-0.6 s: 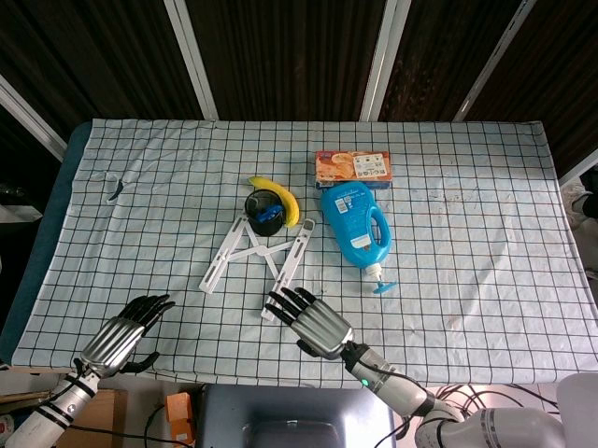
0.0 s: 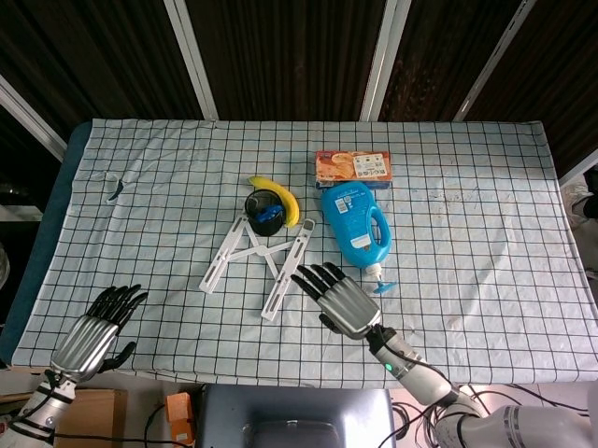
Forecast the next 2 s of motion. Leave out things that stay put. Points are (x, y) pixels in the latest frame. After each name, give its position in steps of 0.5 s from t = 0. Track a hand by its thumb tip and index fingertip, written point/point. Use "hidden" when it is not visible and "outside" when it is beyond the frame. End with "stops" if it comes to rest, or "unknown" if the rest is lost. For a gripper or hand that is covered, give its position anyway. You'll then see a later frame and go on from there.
left robot hand: (134, 343)/(148, 293) (54, 361)/(51, 313) (61, 358)/(61, 310) (69, 357)/(67, 308) (78, 357)/(76, 308)
right robot hand: (320, 315)/(292, 276) (398, 241)/(386, 207) (394, 246)/(382, 215) (427, 282)/(419, 243) (478, 327)/(475, 278)

